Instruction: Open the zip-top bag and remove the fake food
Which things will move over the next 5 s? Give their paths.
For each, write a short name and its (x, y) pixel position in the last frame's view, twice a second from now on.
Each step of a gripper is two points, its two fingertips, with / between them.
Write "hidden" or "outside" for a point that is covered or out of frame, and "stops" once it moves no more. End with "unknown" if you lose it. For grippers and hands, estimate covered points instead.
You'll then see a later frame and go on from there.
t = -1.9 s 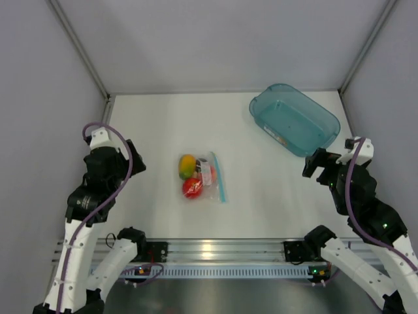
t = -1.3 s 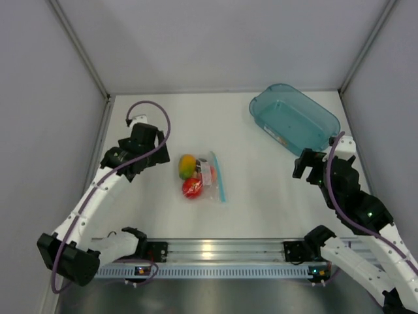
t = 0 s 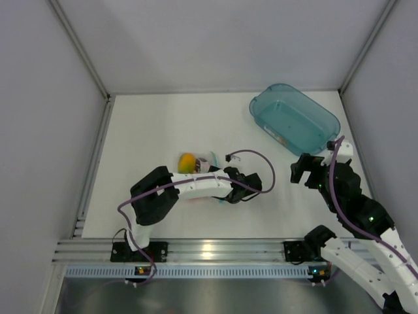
clear zip-top bag with blue seal: (201, 177) (199, 177) (211, 179) (231, 184) (239, 188) (242, 187) (251, 180) (251, 176) (250, 172) (237, 171) (246, 201)
pink fake peach: (206, 174) (205, 174) hidden (235, 179) (242, 183) (246, 184) (251, 183) hidden (249, 171) (237, 170) (244, 198)
dark purple fake plum: (201, 165) (202, 163) hidden (239, 173) hidden (248, 173) hidden (254, 157) (253, 156) (244, 155) (260, 189)
red fake apple: hidden hidden (207, 194) (224, 201) (233, 205) (236, 204) (254, 198) (254, 191) (249, 189) (236, 190) (234, 217)
yellow-green fake mango: (187, 165) (191, 163) (203, 171) hidden hidden hidden hidden hidden hidden (247, 166) (263, 202)
beige fake egg: hidden hidden hidden hidden hidden hidden hidden hidden hidden (247, 177) (253, 212)
robot's left gripper: (202, 186)/(218, 192) (207, 192)/(207, 192) (215, 185)/(215, 185) (230, 191)/(230, 191) (239, 198)/(239, 198) (240, 197)/(241, 198) (234, 181)/(251, 195) (240, 179)/(252, 186) (242, 181)/(242, 181) (227, 177)/(227, 177) (237, 199)/(237, 199)
robot's right gripper: (293, 164)/(319, 166) (293, 165)/(319, 167) (281, 171)/(306, 168) (253, 177)/(270, 175) (248, 173)/(260, 178) (253, 173)/(253, 174) (251, 163)/(252, 163) (252, 160)/(252, 160) (254, 160)/(257, 162) (266, 167)/(286, 166) (265, 190)/(280, 173)

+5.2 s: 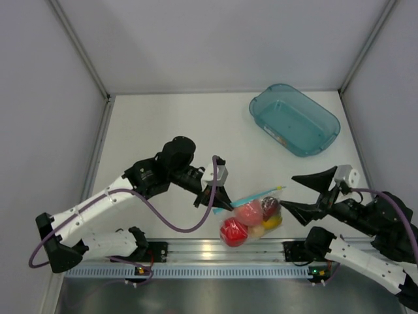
clear zip-top bag with blue seal: (251, 217) (250, 218) (247, 227) (245, 228) (244, 227) (248, 221) (254, 210) (255, 203) (251, 205) stops
pink fake peach: (248, 213) (247, 213) (244, 221) (243, 222) (244, 221) (245, 215) (247, 205) (245, 200) stops
dark purple fake plum: (269, 207) (269, 209) (268, 219) (267, 220) (267, 219) (269, 215) (269, 206) (262, 200) stops
red fake apple: (233, 232) (231, 234) (226, 240) (224, 241) (224, 240) (227, 232) (235, 218) (241, 209) stops
yellow-green fake mango: (271, 220) (271, 224) (269, 236) (266, 237) (266, 235) (269, 229) (272, 218) (269, 210) (266, 211) stops
beige fake egg: (256, 230) (254, 233) (249, 243) (248, 244) (248, 242) (250, 236) (252, 223) (251, 215) stops
robot's left gripper: (233, 208)/(233, 208) (230, 209)/(230, 209) (227, 215)/(227, 215) (227, 214)/(227, 214) (227, 213)/(227, 213) (228, 212)/(228, 212) (235, 184)/(230, 198) (247, 168)/(245, 194) (253, 173)/(252, 185) (255, 184)/(254, 191) (255, 187)/(255, 188)
robot's right gripper: (280, 199)/(292, 177) (286, 205)/(292, 185) (276, 203)/(277, 191) (271, 209)/(271, 196) (271, 209)/(271, 199) (272, 205)/(272, 205) (267, 191)/(267, 191) (254, 190)/(254, 190) stops

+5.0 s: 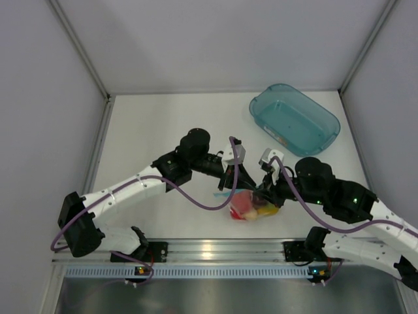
clear zip-top bag with blue seal: (251, 203) (253, 200) (262, 196) (263, 200) (264, 204) (262, 205) (260, 203) (251, 194) (230, 174) (216, 165) (214, 167)
pink fake peach: (243, 201) (247, 195) (259, 191) (258, 195) (256, 199) (253, 201) (251, 199) (244, 191) (227, 174) (216, 168) (212, 170)
dark purple fake plum: (260, 200) (264, 197) (278, 194) (276, 198) (273, 204) (272, 205) (270, 203) (262, 194) (242, 172) (224, 156) (219, 158)
red fake apple: (240, 209) (240, 207) (248, 202) (250, 203) (252, 207) (250, 210) (249, 208) (239, 199) (219, 181) (206, 179) (202, 179)
yellow-green fake mango: (266, 208) (270, 208) (282, 207) (282, 210) (281, 215) (280, 215) (278, 213) (268, 204) (242, 176) (218, 155) (210, 157)
beige fake egg: (250, 214) (251, 211) (261, 208) (261, 210) (260, 216) (260, 217) (259, 215) (250, 206) (235, 188) hidden hidden
robot's left gripper: (255, 187)/(255, 188) (242, 181)/(242, 182) (225, 178)/(225, 179) (224, 171)/(224, 186) (239, 165)/(240, 181) (243, 171)/(243, 184) (247, 180)/(246, 191) (245, 177)/(245, 177) (224, 159)/(224, 159) (209, 155)/(209, 155) (197, 156)/(197, 156)
robot's right gripper: (254, 191)/(254, 191) (262, 185)/(262, 184) (280, 181)/(280, 181) (276, 187)/(276, 187) (271, 194)/(271, 193) (270, 195)/(270, 194) (268, 194)/(268, 193) (265, 186)/(265, 186) (246, 168)/(260, 164) (228, 167)/(240, 169) (240, 166)/(241, 166)

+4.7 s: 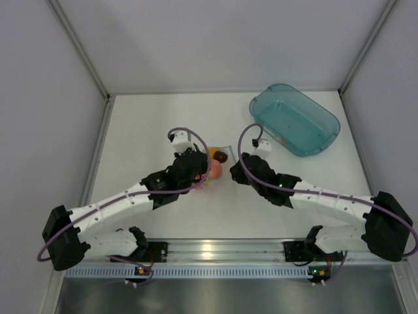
clear zip-top bag with blue seal: (214, 167) (213, 167) (214, 169) (214, 172) (212, 176) (202, 178) (198, 178) (195, 178) stops
pink fake peach: (213, 169) (211, 171) (213, 174) (216, 178) (216, 182) hidden hidden hidden hidden (206, 186) (211, 185)
dark purple fake plum: (221, 157) (219, 158) (220, 160) hidden hidden hidden hidden hidden hidden (204, 175) (203, 175)
red fake apple: (202, 179) (201, 179) hidden hidden hidden (182, 183) (181, 183) (178, 183) stops
yellow-green fake mango: (213, 156) (209, 158) (209, 161) (211, 164) (209, 169) (198, 168) (193, 168) (191, 166) stops
beige fake egg: hidden hidden hidden hidden (215, 160) (203, 161) (201, 161) (197, 161) stops
robot's left gripper: (206, 155)/(206, 155) (197, 156)/(197, 156) (204, 157)/(204, 157) (208, 159)/(208, 159) (208, 165)/(208, 165) (205, 169)/(205, 169) (203, 173)/(203, 173) (200, 175)/(200, 175) (200, 175)/(200, 175) (198, 178)/(198, 178) (198, 178)/(198, 178)
robot's right gripper: (232, 168)/(235, 169) (240, 165)/(242, 166) (227, 161)/(237, 159) (212, 171)/(227, 169) (210, 175)/(229, 177) (204, 185)/(221, 185) (202, 184)/(217, 183) (199, 185)/(214, 183) (200, 183)/(207, 182) (207, 183)/(215, 182) (214, 183)/(221, 180)

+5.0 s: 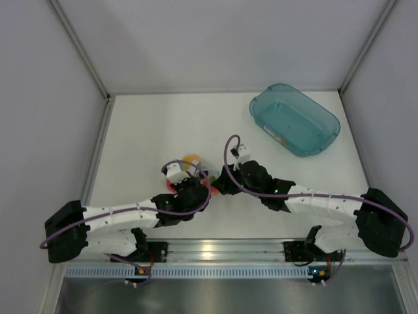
clear zip-top bag with blue seal: (193, 178) (194, 178) (197, 179) (209, 181) (212, 182) (215, 181) (218, 182) (220, 183) (220, 184) (217, 186) (215, 188)
pink fake peach: (212, 185) (236, 167) (279, 130) (290, 129) (283, 128) (280, 122) (275, 114) stops
dark purple fake plum: (203, 175) (203, 174) (205, 174) (215, 176) (217, 176) (220, 174) (224, 175) (225, 176) hidden hidden hidden
red fake apple: (176, 184) (176, 184) (179, 186) hidden hidden hidden hidden (212, 194) (212, 198) (210, 204) (208, 208)
yellow-green fake mango: (190, 164) (190, 164) (192, 165) (202, 168) (205, 169) (208, 167) (211, 167) (212, 169) (212, 171) (208, 176) hidden
beige fake egg: (195, 162) (195, 162) (197, 163) (208, 165) (210, 166) (211, 164) (216, 164) (219, 166) hidden hidden hidden
robot's left gripper: (198, 178)/(198, 178) (198, 177)/(198, 177) (201, 177)/(201, 177) (211, 175)/(211, 175) (210, 175)/(210, 175) (216, 173)/(216, 173) (223, 176)/(223, 176) (227, 177)/(227, 177) (231, 179)/(231, 179) (227, 182)/(227, 182) (223, 183)/(223, 183)
robot's right gripper: (214, 183)/(222, 180) (236, 172)/(244, 170) (286, 124)/(295, 126) (295, 123)/(304, 126) (283, 120)/(302, 127) (240, 166)/(250, 166) (228, 173)/(237, 173) (225, 174)/(239, 175) (226, 174)/(240, 175) (219, 174)/(229, 174) (212, 177)/(224, 177)

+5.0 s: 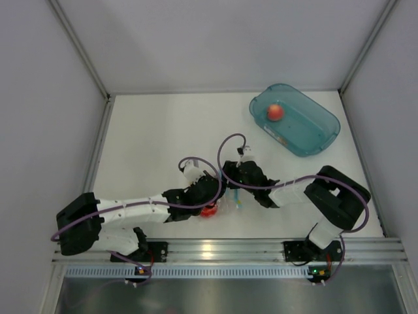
clear zip-top bag with blue seal: (215, 188) (209, 193) (202, 193) (198, 191) (197, 189) (199, 188) (200, 192) (197, 193) (192, 190) stops
red fake apple: (208, 207) (203, 210) (197, 208) (192, 205) (191, 201) (193, 201) (195, 205) (193, 205) (189, 202) (186, 201) (184, 200)
yellow-green fake mango: hidden hidden hidden (190, 179) (191, 177) (196, 175) (193, 178) (187, 179) (185, 177) (183, 175) (181, 174)
robot's left gripper: (225, 184)/(225, 184) (212, 184)/(212, 184) (208, 187)/(208, 187) (204, 187)/(204, 187) (202, 182)/(202, 182) (211, 181)/(211, 181) (216, 187)/(216, 187) (204, 188)/(204, 188) (192, 192)/(192, 192) (191, 191)/(191, 191) (189, 187)/(189, 187)
robot's right gripper: (214, 177)/(225, 177) (203, 178)/(216, 177) (214, 185)/(225, 184) (205, 190)/(213, 188) (199, 189)/(210, 185) (205, 184)/(215, 183) (204, 177)/(218, 176) (197, 178)/(211, 177) (199, 180)/(210, 179) (201, 181)/(212, 178) (216, 174)/(228, 171)

